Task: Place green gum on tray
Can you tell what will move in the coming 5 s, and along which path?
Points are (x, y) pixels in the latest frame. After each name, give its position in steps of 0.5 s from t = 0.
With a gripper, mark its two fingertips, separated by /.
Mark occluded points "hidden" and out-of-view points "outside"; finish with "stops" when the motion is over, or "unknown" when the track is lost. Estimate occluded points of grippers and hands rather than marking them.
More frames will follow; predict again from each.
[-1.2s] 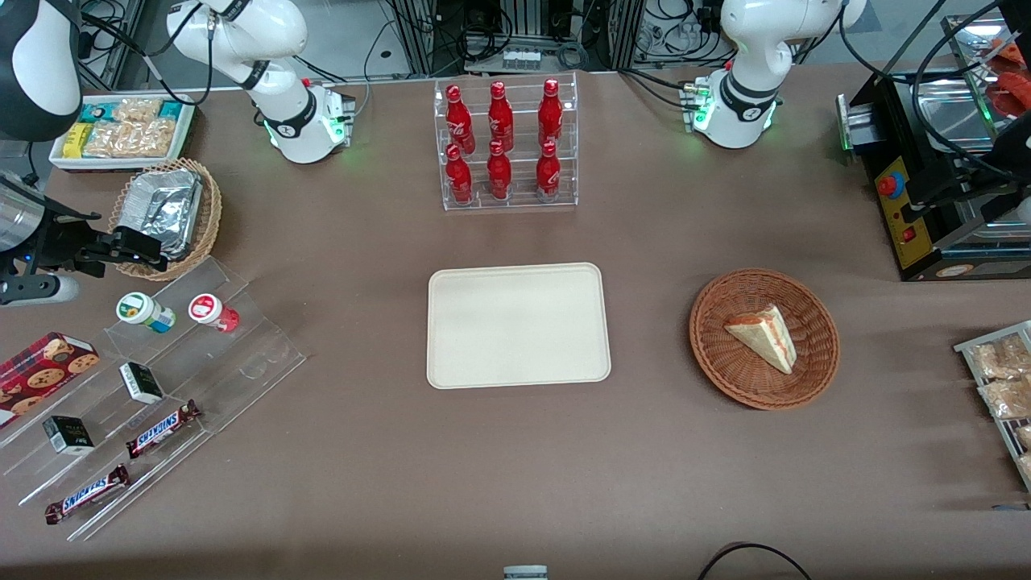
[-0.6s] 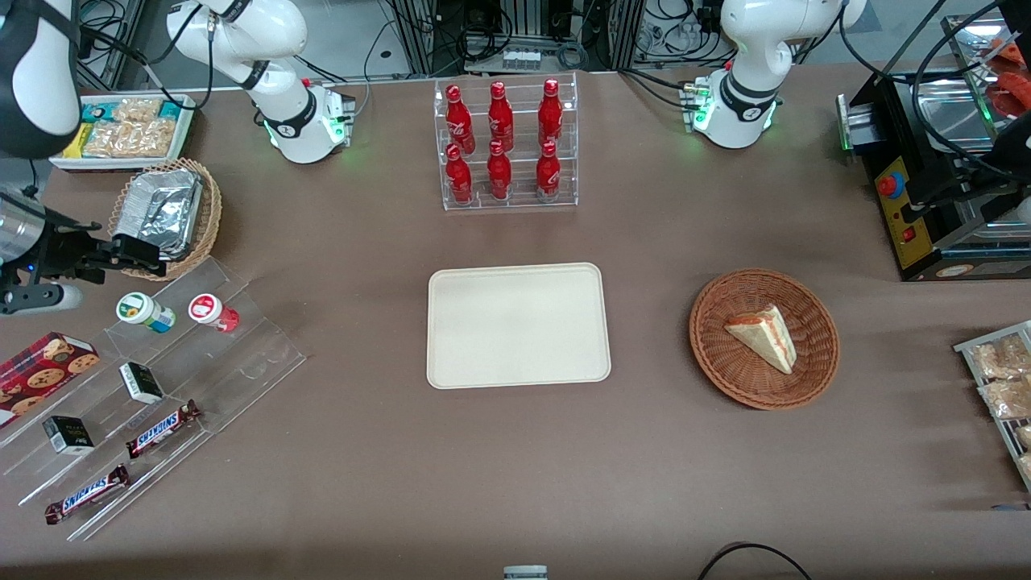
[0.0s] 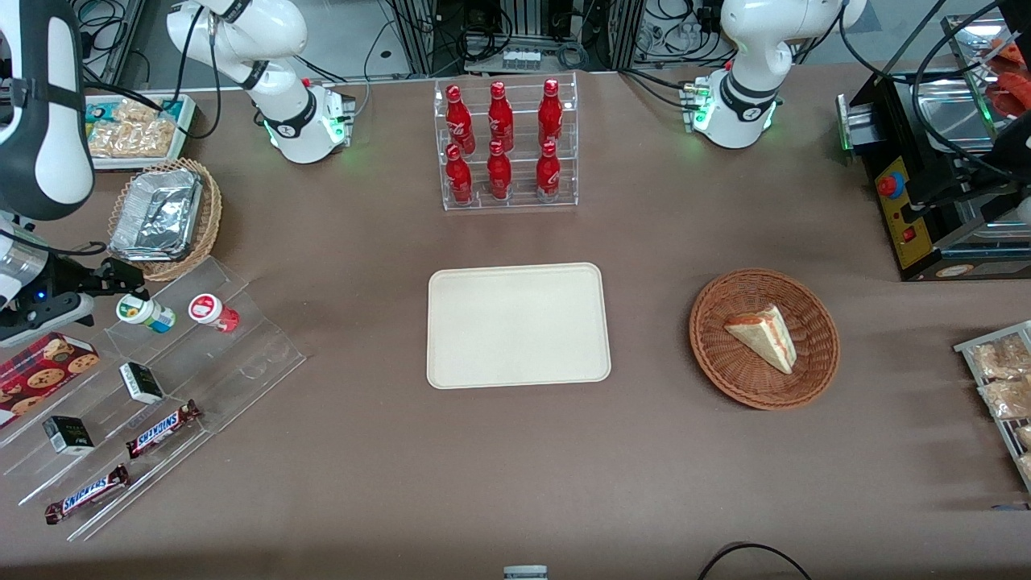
green gum bottle: (145, 313) (145, 313) (145, 313) (144, 315) (143, 316) (241, 307) (381, 304) (476, 310) (504, 312) hidden (511, 308)
black robot gripper: (147, 295)/(140, 277) (150, 298)/(145, 281) (154, 301)/(150, 285) (127, 321)/(150, 299) (121, 325)/(149, 301) (228, 314)/(251, 293) (381, 312)/(400, 294) (476, 317)/(497, 306) (498, 317)/(521, 310) (504, 317)/(525, 309) (503, 316)/(516, 303)

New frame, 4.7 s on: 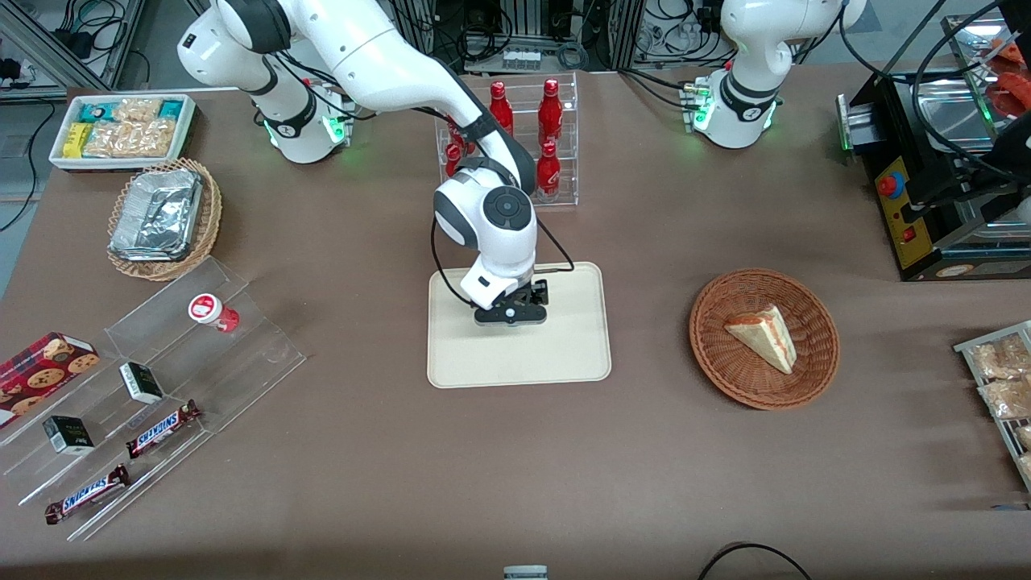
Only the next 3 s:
black robot gripper: (506, 317)/(525, 308) (501, 316)/(510, 300) (391, 278)/(394, 259) (276, 252)/(272, 232) (201, 246)/(195, 227) (184, 251)/(177, 231) (179, 255)/(171, 235)

